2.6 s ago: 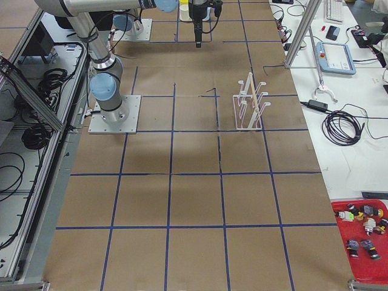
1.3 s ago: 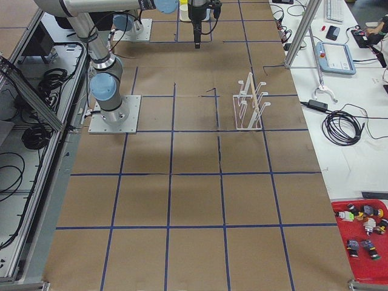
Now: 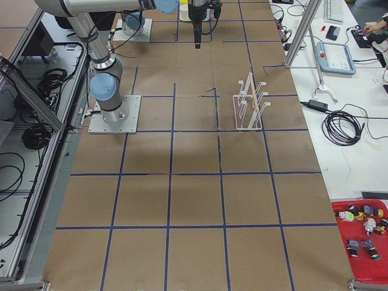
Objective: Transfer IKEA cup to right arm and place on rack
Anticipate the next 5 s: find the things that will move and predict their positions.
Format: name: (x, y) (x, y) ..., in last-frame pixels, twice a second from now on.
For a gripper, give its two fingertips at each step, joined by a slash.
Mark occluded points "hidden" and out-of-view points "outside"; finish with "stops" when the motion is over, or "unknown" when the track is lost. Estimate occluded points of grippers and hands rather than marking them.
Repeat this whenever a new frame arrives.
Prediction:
robot's left gripper: outside outside outside/(207, 6) (206, 6)/(207, 12) (206, 8)/(207, 15) (206, 10)/(206, 14) (207, 9)/(207, 9) outside outside outside outside
robot's right gripper: (198, 37)/(198, 48) (198, 37)/(198, 48) (199, 37)/(198, 49) (199, 37)/(198, 49) (198, 37)/(198, 48) (200, 37)/(200, 48) (212, 32)/(207, 45) (223, 25)/(215, 42) (220, 20)/(212, 37) (218, 19)/(209, 35) (219, 17)/(210, 34)

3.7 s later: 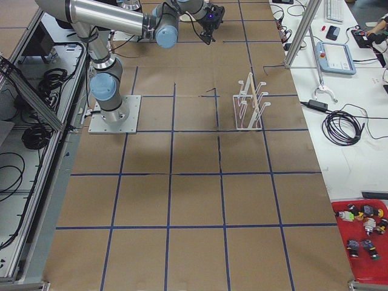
light blue cup: hidden hidden hidden (239, 1) (234, 9) (229, 17) (224, 24) stops
robot's left gripper: outside outside outside outside (229, 4)/(229, 4) (220, 18)/(219, 18) (218, 22)/(218, 22) stops
robot's right gripper: (222, 24)/(215, 41) (219, 19)/(210, 35) (218, 19)/(208, 35) (219, 19)/(211, 35) (221, 27)/(211, 42) (224, 28)/(214, 41) (226, 24)/(216, 38) (229, 22)/(218, 35) (231, 21)/(221, 34) stops

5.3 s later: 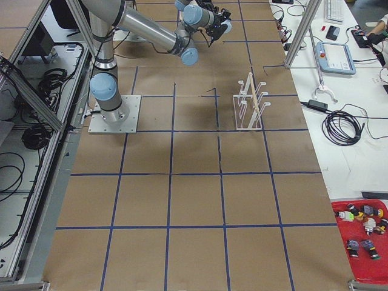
light blue cup: (225, 24) (225, 25) (225, 25) (226, 25) (238, 30) (250, 36) (264, 47) (271, 59) (271, 72) (269, 78) (266, 83)
robot's left gripper: (218, 22)/(218, 22) (218, 22)/(218, 22) (219, 20)/(218, 20) (224, 19)/(214, 18) (224, 13)/(214, 12) (230, 6)/(223, 6) (233, 4)/(232, 7) outside/(224, 2) outside outside outside
robot's right gripper: (230, 20)/(221, 32) (230, 22)/(222, 31) (230, 22)/(222, 31) (231, 22)/(223, 31) (241, 23)/(235, 35) (252, 29)/(250, 42) (264, 40)/(267, 51) (277, 57)/(281, 68) (274, 68)/(278, 78) (270, 72)/(273, 83) (268, 71)/(272, 83)

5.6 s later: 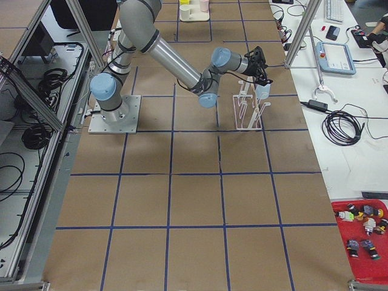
robot's left gripper: outside outside outside/(189, 4) (188, 7)/(188, 13) (187, 8)/(187, 14) (187, 11)/(187, 13) (191, 4)/(191, 4) outside outside outside outside
robot's right gripper: (268, 68)/(272, 82) (270, 64)/(274, 79) (271, 57)/(276, 71) (266, 44)/(271, 59) (259, 34)/(260, 52) (253, 28)/(250, 47) (247, 24)/(240, 42) (244, 22)/(235, 39) stops

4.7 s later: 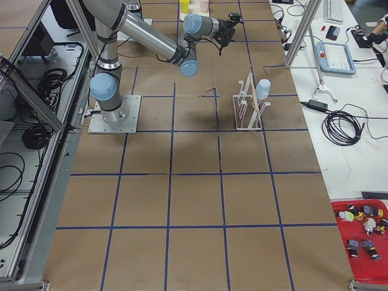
white cup: hidden hidden (237, 7) (231, 12) (228, 15) (228, 17) stops
robot's left gripper: outside outside (232, 7)/(231, 7) (224, 14)/(224, 14) (222, 16)/(222, 16) stops
robot's right gripper: (244, 24)/(235, 39) (243, 25)/(234, 39) (241, 22)/(232, 37) (241, 22)/(231, 36) (238, 20)/(228, 34) (237, 17)/(228, 31) (237, 15)/(227, 29) (238, 14)/(228, 28) stops

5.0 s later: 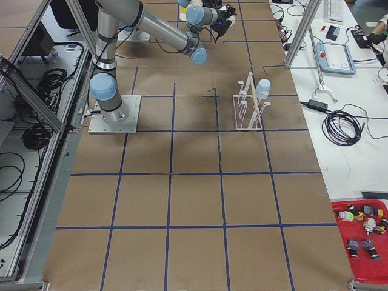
white cup: (229, 19) (229, 19) (229, 19) (229, 19) (233, 22) (245, 31) (255, 45) (263, 61) (272, 78) (274, 89) (275, 99)
robot's left gripper: (222, 16)/(221, 16) (222, 16)/(221, 16) (225, 15)/(218, 16) (229, 8)/(217, 11) (233, 2)/(223, 6) outside/(241, 2) (240, 0)/(241, 6) outside/(218, 0) outside stops
robot's right gripper: (237, 15)/(228, 26) (236, 16)/(229, 25) (236, 16)/(230, 25) (236, 15)/(230, 25) (240, 18)/(234, 27) (253, 26)/(248, 37) (262, 36)/(262, 49) (267, 54)/(271, 65) (276, 73)/(281, 82) (282, 88)/(286, 98) (279, 93)/(284, 103)

